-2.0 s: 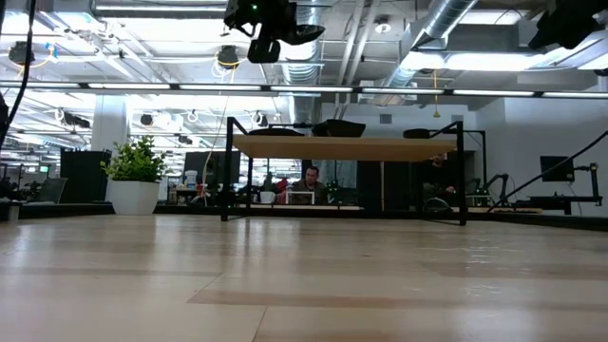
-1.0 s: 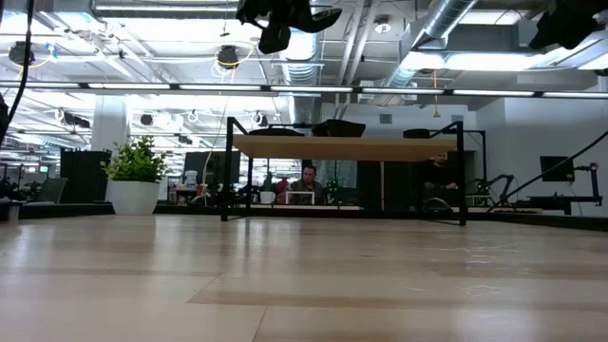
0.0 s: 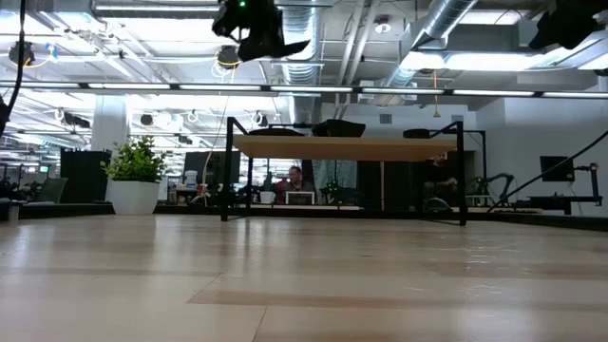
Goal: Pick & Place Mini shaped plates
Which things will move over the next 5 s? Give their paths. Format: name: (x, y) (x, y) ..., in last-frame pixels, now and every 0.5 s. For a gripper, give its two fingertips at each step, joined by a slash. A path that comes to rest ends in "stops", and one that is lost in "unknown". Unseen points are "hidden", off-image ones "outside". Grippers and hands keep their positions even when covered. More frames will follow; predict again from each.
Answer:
small dark leaf-shaped plate: (286, 49) (280, 90) (282, 116) (278, 119) (278, 120) (281, 120) (283, 119) (284, 118) (284, 119) (281, 117) (275, 112)
robot's left gripper: (284, 52)/(284, 52) (277, 91)/(277, 91) (275, 116)/(275, 115) (269, 122)/(269, 121) (269, 121)/(270, 121) (273, 120)/(273, 120) (276, 119)/(276, 119) (280, 118)/(280, 118) (283, 118)/(283, 117) (271, 120)/(271, 120) (267, 113)/(267, 113)

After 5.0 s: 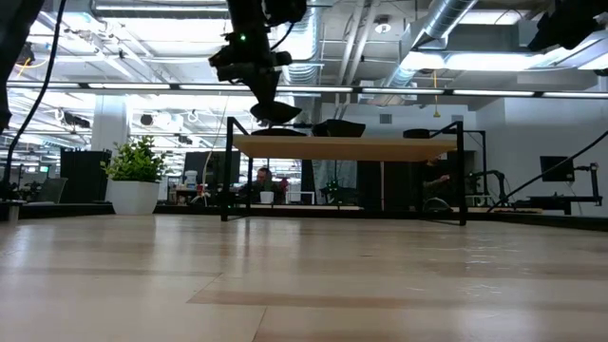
small dark leaf-shaped plate: (275, 112) (278, 118) (280, 124) (280, 125) (283, 125) (282, 127) (280, 130) (278, 131) stops
robot's left gripper: (267, 113)/(267, 113) (270, 123)/(271, 122) (270, 125)/(270, 125) (270, 127)/(270, 126) (273, 126)/(273, 126) (273, 126)/(275, 125) (270, 128)/(277, 124) (266, 130)/(282, 122) (264, 118)/(289, 110) (254, 87)/(293, 74) (248, 97)/(282, 85)

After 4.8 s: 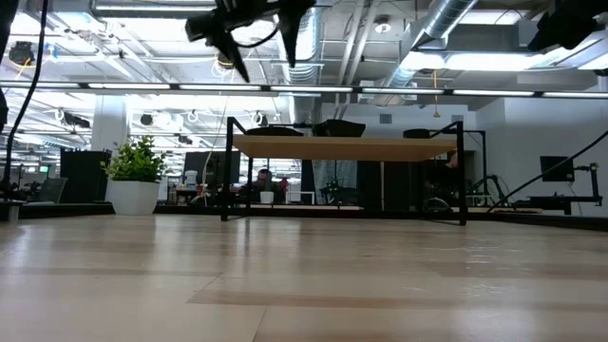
robot's left gripper: (249, 83)/(292, 68) (267, 99)/(275, 95) (237, 62)/(238, 61) (200, 86)/(200, 85) stops
robot's right gripper: (536, 38)/(528, 48) (536, 38)/(528, 48) (536, 38)/(528, 48) (520, 5)/(512, 19) outside outside outside outside outside outside outside

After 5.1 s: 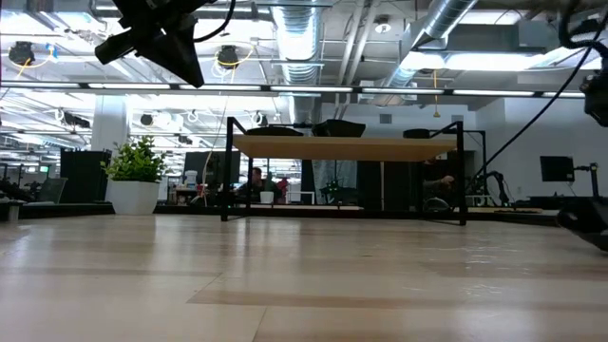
small dark glossy plate: (599, 224) (497, 144) (377, 59) (334, 48) (314, 46) (313, 51) (313, 50) (311, 44) (303, 43) (290, 51) (292, 40)
robot's left gripper: (201, 87)/(202, 86) (217, 76)/(228, 68) (251, 49)/(265, 33) (282, 44)/(295, 31) (282, 56)/(297, 44) (283, 55)/(295, 47) (285, 48)/(291, 44) (292, 41)/(292, 41) (280, 43)/(280, 43) (270, 60)/(270, 60) (280, 44)/(280, 44)
robot's right gripper: outside (515, 140)/(515, 140) (395, 57)/(395, 58) (358, 52)/(358, 52) (330, 41)/(330, 41) (331, 46)/(331, 46) (331, 46)/(331, 46) (317, 19)/(324, 26) (358, 36)/(371, 33) (453, 72)/(457, 73) (474, 79)/(474, 80)

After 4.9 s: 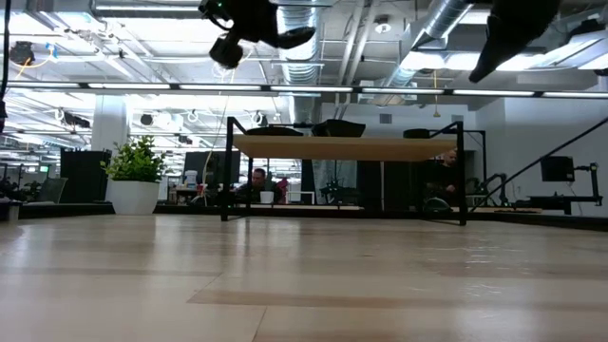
small dark glossy plate: (294, 38) (287, 46) (286, 37) (285, 36) (285, 36) (284, 37) (285, 36) (287, 24) (289, 10) (283, 4) (284, 0)
robot's left gripper: (276, 46)/(276, 46) (273, 53)/(273, 53) (272, 45)/(273, 45) (272, 44)/(272, 43) (271, 45)/(272, 45) (269, 46)/(270, 45) (272, 45)/(272, 44) (273, 37)/(274, 36) (273, 19)/(273, 18) (269, 18)/(270, 17) (273, 6)/(274, 5)
robot's right gripper: (471, 76)/(471, 78) (477, 81)/(476, 81) (471, 77)/(470, 78) (457, 65)/(458, 69) (456, 64)/(457, 68) (455, 64)/(457, 68) (453, 62)/(454, 66) stops

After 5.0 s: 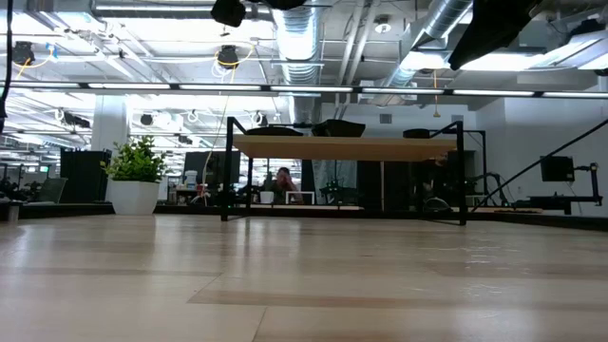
small dark glossy plate: (284, 0) (268, 1) hidden hidden hidden hidden hidden hidden hidden hidden hidden
robot's left gripper: (273, 6)/(274, 5) (262, 12)/(262, 11) outside outside (277, 6)/(278, 5) (278, 6)/(277, 5) (278, 4)/(278, 3) outside outside outside outside

